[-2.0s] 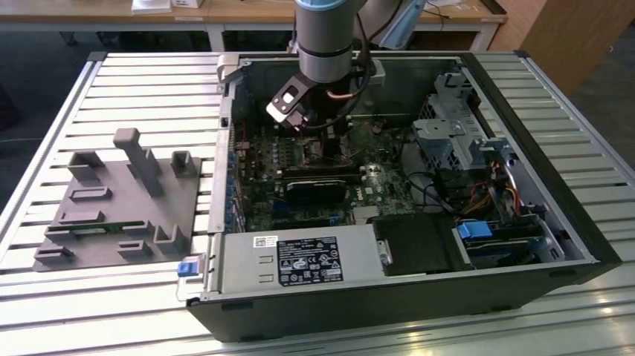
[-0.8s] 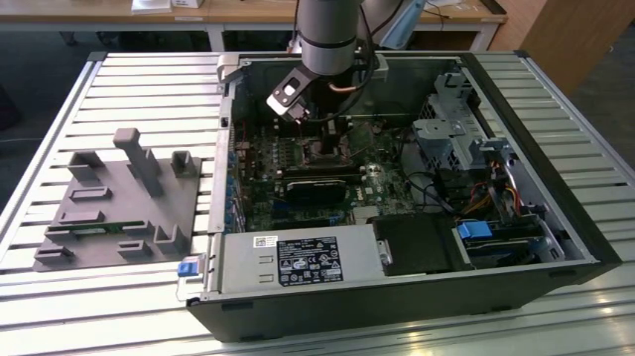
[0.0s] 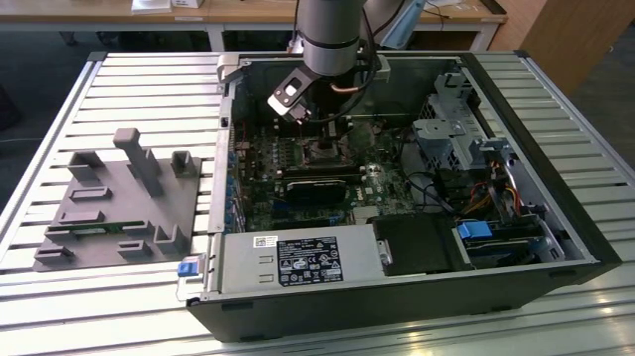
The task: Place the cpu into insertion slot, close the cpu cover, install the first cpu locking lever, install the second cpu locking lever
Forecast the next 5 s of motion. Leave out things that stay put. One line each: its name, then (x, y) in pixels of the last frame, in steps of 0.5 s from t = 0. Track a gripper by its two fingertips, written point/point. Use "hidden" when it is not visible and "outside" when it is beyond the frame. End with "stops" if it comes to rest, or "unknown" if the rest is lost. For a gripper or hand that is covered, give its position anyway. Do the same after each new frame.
gripper: (332, 166)/(331, 162) (331, 164)/(331, 164) (331, 164)/(331, 163) (331, 163)/(331, 162) (331, 162)/(331, 161) (331, 159)/(331, 158) (331, 154)/(331, 153) (331, 150)/(331, 149) (332, 153)/(332, 152) (337, 154)/(337, 154) (348, 153)/(347, 152)

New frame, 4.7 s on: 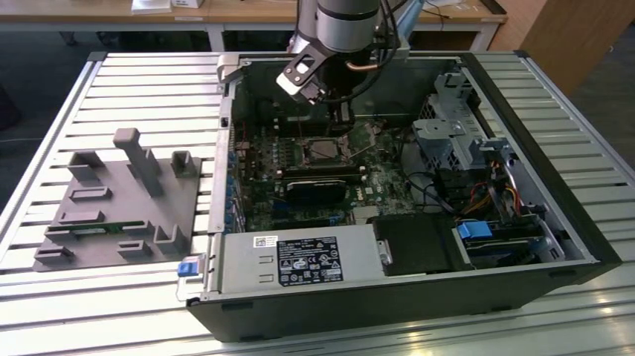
gripper: (342, 154)/(342, 153) (349, 152)/(348, 151) (357, 150)/(357, 149) (367, 148)/(367, 147) (373, 146)/(373, 145) (380, 144)/(380, 143) (383, 144)/(383, 143) (386, 144)/(386, 143) (389, 144)/(389, 143) (391, 145)/(390, 145) (385, 148)/(384, 147)

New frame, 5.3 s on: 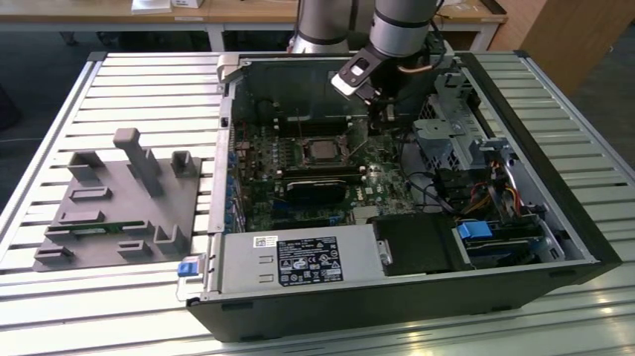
metal cpu cover frame: (356, 137) (348, 135) (338, 135) (330, 138) (326, 140) (325, 143) (323, 145) stops
gripper: (377, 149)/(377, 148) (365, 150)/(364, 150) (349, 153)/(349, 153) (339, 158)/(339, 157) (334, 159)/(334, 158) (327, 162)/(327, 161) stops

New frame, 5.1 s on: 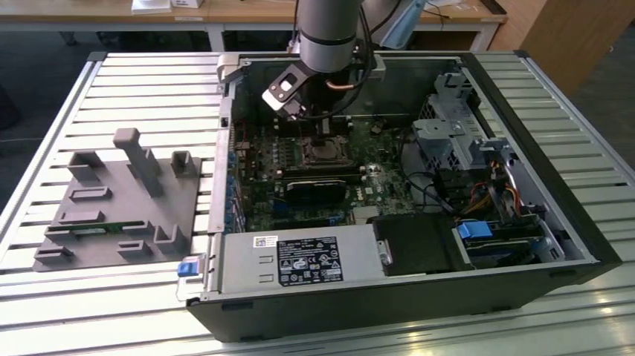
gripper: (324, 163)/(324, 162) (327, 162)/(327, 161) (331, 162)/(331, 161) (335, 161)/(334, 161) (335, 159)/(335, 158) (335, 152)/(335, 151) (336, 143)/(336, 142) (336, 135)/(336, 134) stops

